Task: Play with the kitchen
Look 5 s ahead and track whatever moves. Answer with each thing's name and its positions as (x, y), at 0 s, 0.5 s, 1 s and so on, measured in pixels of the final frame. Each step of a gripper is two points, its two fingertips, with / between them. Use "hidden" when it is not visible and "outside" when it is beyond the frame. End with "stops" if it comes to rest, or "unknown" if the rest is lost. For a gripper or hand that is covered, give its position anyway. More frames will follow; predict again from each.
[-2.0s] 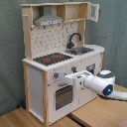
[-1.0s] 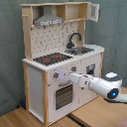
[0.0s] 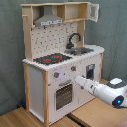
gripper: (76, 78)/(83, 81) (78, 78)/(84, 84) (79, 79)/(84, 86) (80, 81)/(84, 88) (81, 83)/(84, 91) (82, 84)/(84, 93) (83, 83)/(83, 92) (81, 79)/(81, 89) (81, 78)/(82, 88) (79, 78)/(81, 87) (76, 77)/(78, 86)

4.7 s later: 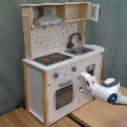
white oven door with window and grey handle: (64, 97) (64, 97) (64, 97) (64, 97) (64, 97) (64, 97) (65, 98) (66, 99) (67, 100) (68, 101) (69, 102)
gripper: (78, 78)/(80, 87) (75, 77)/(77, 86) (73, 77)/(75, 86) (70, 77)/(72, 86) (69, 78)/(70, 86) (69, 82)/(69, 82) (70, 82)/(70, 82) (72, 83)/(72, 83) (73, 84)/(73, 84) (75, 85)/(75, 85) (76, 86)/(76, 86)

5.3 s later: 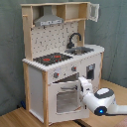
white oven door with window and grey handle: (69, 102) (70, 103) (71, 104) (71, 104) (71, 106) (71, 107) stops
gripper: (77, 86)/(77, 86) (77, 88)/(77, 88) (78, 88)/(77, 89) (77, 82)/(77, 92) (74, 83)/(74, 93) (69, 88)/(71, 98) (65, 87)/(67, 97) (62, 84)/(64, 95) (61, 76)/(64, 87) (63, 68)/(67, 79) (65, 65)/(71, 76)

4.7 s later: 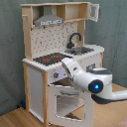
gripper: (63, 66)/(68, 77) (67, 65)/(73, 76) (72, 66)/(79, 76) (76, 66)/(85, 75) (81, 65)/(91, 73) (84, 65)/(95, 72) (84, 66)/(95, 71) (83, 68)/(95, 71) (81, 70)/(93, 72) (80, 72)/(92, 73) (79, 74)/(91, 73)

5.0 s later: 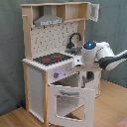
gripper: (79, 74)/(91, 73) (78, 76)/(89, 75) (76, 78)/(87, 77) (76, 81)/(86, 80) (77, 84)/(86, 84) (82, 86)/(82, 86) (82, 88)/(82, 88) (83, 90)/(83, 90) (84, 92)/(84, 92) (85, 94)/(85, 94) (86, 96)/(86, 96)

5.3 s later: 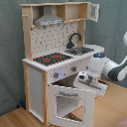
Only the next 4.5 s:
gripper: (86, 96)/(86, 96) (86, 96)/(86, 96) (80, 92)/(92, 97) (78, 88)/(89, 94) (76, 84)/(87, 90) (75, 80)/(86, 86) (75, 76)/(85, 81) (74, 71)/(84, 76) (74, 68)/(84, 72) (75, 66)/(85, 69)

